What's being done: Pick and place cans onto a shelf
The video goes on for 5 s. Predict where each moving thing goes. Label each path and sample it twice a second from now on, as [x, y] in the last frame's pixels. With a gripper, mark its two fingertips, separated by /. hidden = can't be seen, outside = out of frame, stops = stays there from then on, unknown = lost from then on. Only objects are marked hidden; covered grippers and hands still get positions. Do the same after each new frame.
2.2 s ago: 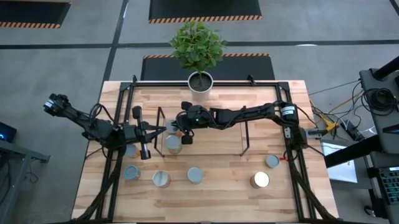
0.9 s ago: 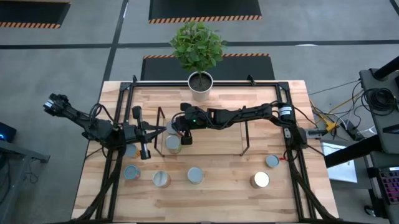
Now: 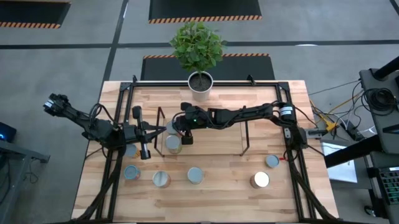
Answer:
robot's left gripper: [166, 128]/[166, 128] [166, 128]/[166, 128] [172, 134]/[172, 134] [171, 163]/[171, 163] [158, 186]/[158, 186] [157, 182]/[160, 183] [149, 177]/[165, 179] [153, 176]/[168, 178] [153, 178]/[167, 180] [158, 181]/[171, 186] [172, 145]/[185, 153]
robot's right gripper: [173, 124]/[173, 124] [181, 125]/[181, 125] [206, 144]/[206, 144] [220, 144]/[220, 144] [224, 142]/[224, 142] stops

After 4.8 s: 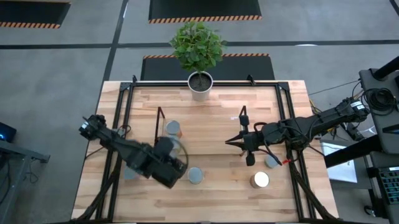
robot's left gripper: [165, 156]/[178, 163] [178, 119]/[190, 128] [182, 102]/[193, 110] [179, 108]/[189, 116] [181, 109]/[191, 117] [181, 113]/[192, 120] [181, 113]/[192, 120] [182, 113]/[193, 120] [182, 113]/[194, 121] [188, 114]/[197, 125] [192, 117]/[192, 118]

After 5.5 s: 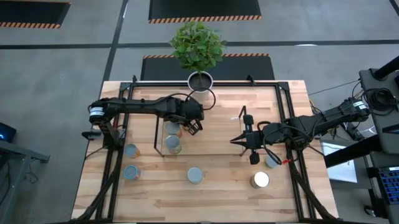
red-orange-label can: [186, 122] hidden hidden hidden hidden hidden hidden [176, 119] stops
robot's left gripper: [188, 117]/[188, 117] [185, 116]/[185, 116] [178, 116]/[178, 116] [175, 116]/[175, 116] [175, 116]/[175, 116] [175, 116]/[175, 116] [184, 137]/[184, 137] [187, 149]/[187, 149] [181, 147]/[181, 147] [192, 147]/[192, 147] [205, 159]/[205, 159]

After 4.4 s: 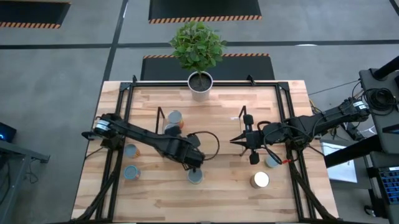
pale green-label can: [195, 175] [195, 175] [195, 175] [195, 175] [195, 175] [195, 175] [195, 175] [195, 176] [194, 177] [194, 173] [194, 158]
robot's left gripper: [186, 146]/[186, 146] [206, 159]/[206, 159] [192, 162]/[192, 162] [180, 183]/[180, 183] [182, 187]/[182, 187] [184, 189]/[184, 189] [185, 184]/[185, 184] [185, 181]/[185, 181] [186, 180]/[186, 180] [182, 171]/[182, 171] [177, 144]/[177, 144]
robot's right gripper: [230, 142]/[230, 142] [230, 143]/[230, 143] [225, 149]/[225, 149] [212, 157]/[212, 157] [209, 169]/[209, 169] [206, 175]/[205, 170] [201, 183]/[198, 167] [197, 183]/[195, 168] [196, 182]/[195, 170] [198, 181]/[197, 168] [195, 158]/[200, 146]

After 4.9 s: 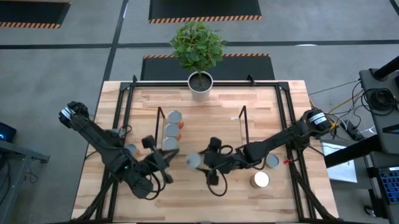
pale green-label can: [194, 161] [196, 144] [199, 143] [199, 143] [199, 143] [197, 145] [194, 147] stops
robot's left gripper: [179, 150]/[179, 150] [175, 139]/[175, 139] stops
robot's right gripper: [196, 166]/[198, 154] [196, 149]/[203, 140] [198, 148]/[205, 139] [198, 150]/[206, 139] [211, 149]/[215, 138] [210, 135]/[210, 135] [203, 140]/[203, 140] [204, 155]/[204, 155] [199, 152]/[199, 152] [204, 147]/[204, 147] [204, 141]/[204, 141]

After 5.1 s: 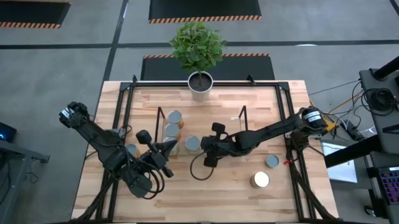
robot's left gripper: [177, 140]/[177, 140] [176, 152]/[176, 152] [174, 144]/[174, 144] [172, 145]/[172, 145] [174, 145]/[174, 145] [175, 146]/[175, 146] [175, 145]/[175, 145] [175, 144]/[175, 144] [175, 131]/[175, 131] [172, 127]/[172, 127] [174, 131]/[174, 131]
robot's right gripper: [203, 142]/[203, 142] [208, 150]/[208, 149] [218, 149]/[218, 149] [225, 146]/[225, 146] stops

